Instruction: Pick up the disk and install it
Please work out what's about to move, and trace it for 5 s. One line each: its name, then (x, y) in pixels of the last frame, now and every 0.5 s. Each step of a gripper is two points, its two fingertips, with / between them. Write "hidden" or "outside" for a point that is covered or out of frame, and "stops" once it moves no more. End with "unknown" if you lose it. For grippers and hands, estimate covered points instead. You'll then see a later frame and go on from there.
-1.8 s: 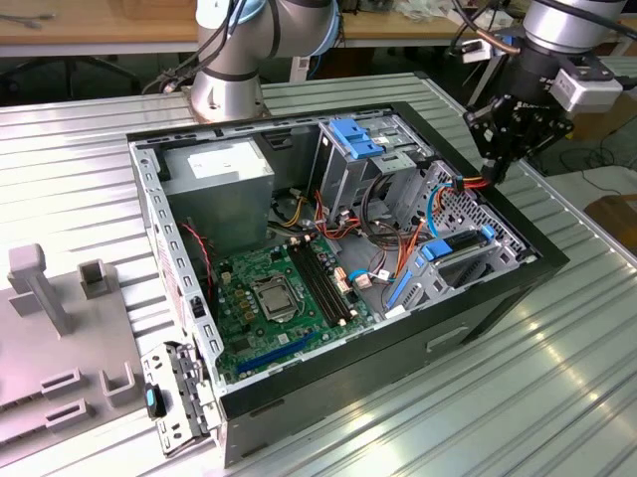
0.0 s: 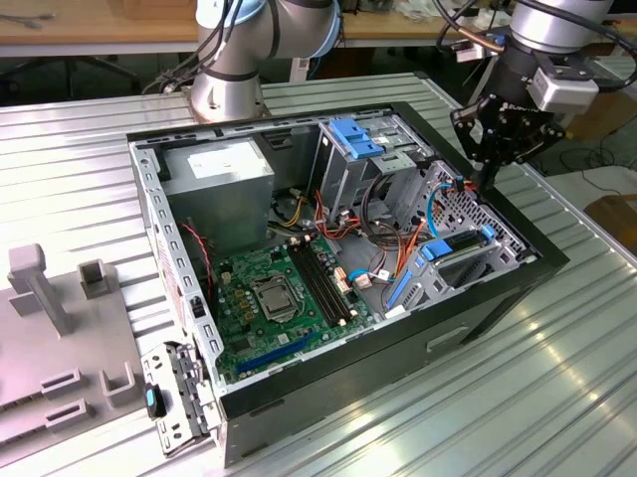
gripper: (480, 179)/(485, 179) (480, 180)/(485, 181) (480, 181)/(485, 182) (480, 182)/(485, 183) (479, 183)/(484, 184) (478, 184)/(483, 186) (477, 186)/(481, 188) (475, 187)/(480, 189) (474, 187)/(478, 190) (473, 189)/(477, 192) (478, 195)/(482, 198)

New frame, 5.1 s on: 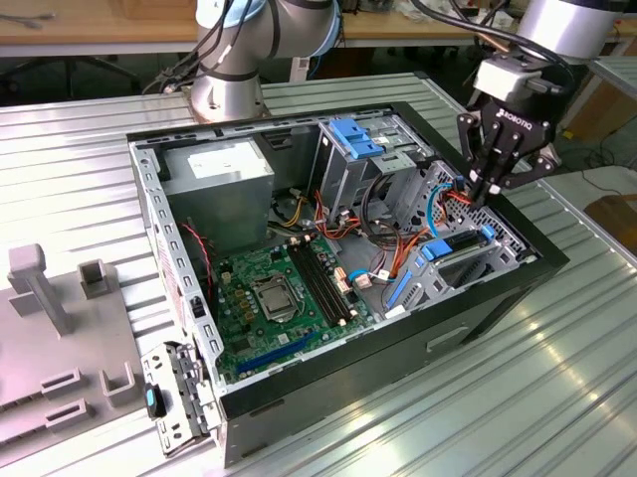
multicolored SATA power cable: (442, 201) (442, 201) (442, 201) (441, 201) (441, 201) (442, 202) (442, 205) (442, 208) (443, 210) stops
gripper: (478, 196)/(482, 199) (478, 197)/(482, 200) (478, 198)/(482, 201) (472, 195)/(476, 198) (471, 194)/(475, 198) (474, 199)/(478, 202) (473, 202)/(477, 205) (477, 209)/(481, 213) (474, 213)/(478, 216) (477, 218)/(480, 222) (475, 220)/(479, 224)

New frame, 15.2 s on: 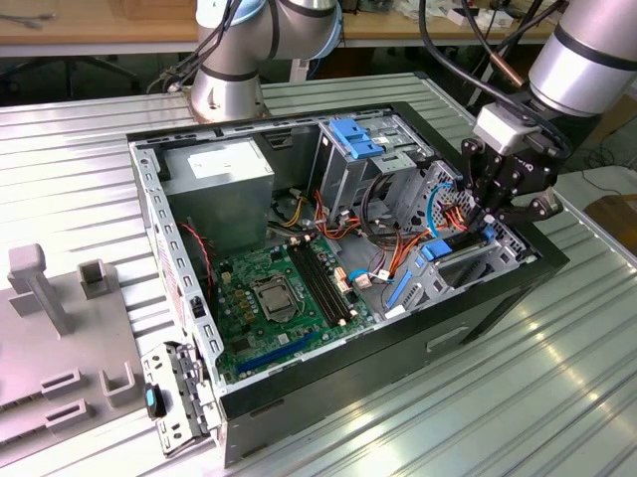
gripper: (475, 220)/(478, 223) (477, 221)/(477, 221) (477, 221)/(477, 221) (477, 221)/(477, 221) (481, 215)/(481, 215) (486, 208)/(486, 208) (487, 201)/(487, 201) (479, 187)/(480, 187) (473, 176)/(474, 176) (470, 173)/(470, 174) (466, 173)/(467, 174)

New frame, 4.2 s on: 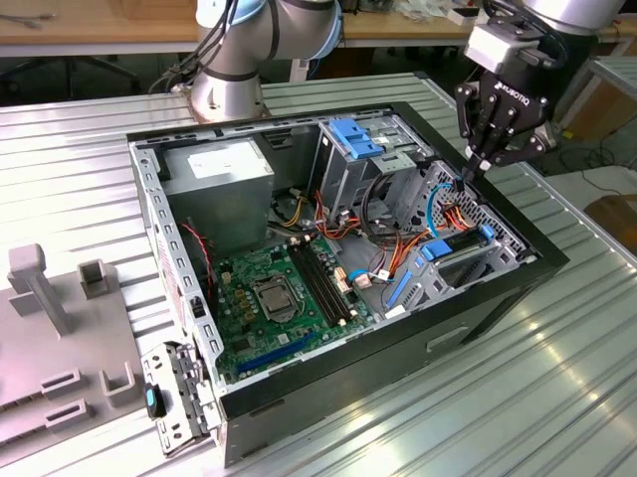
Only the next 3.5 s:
gripper: (472, 174)/(472, 174) (468, 174)/(469, 174) (462, 168)/(470, 176) (457, 167)/(469, 178) (455, 171)/(467, 182) (456, 172)/(467, 181) (464, 182)/(468, 185) (468, 189)/(472, 192)

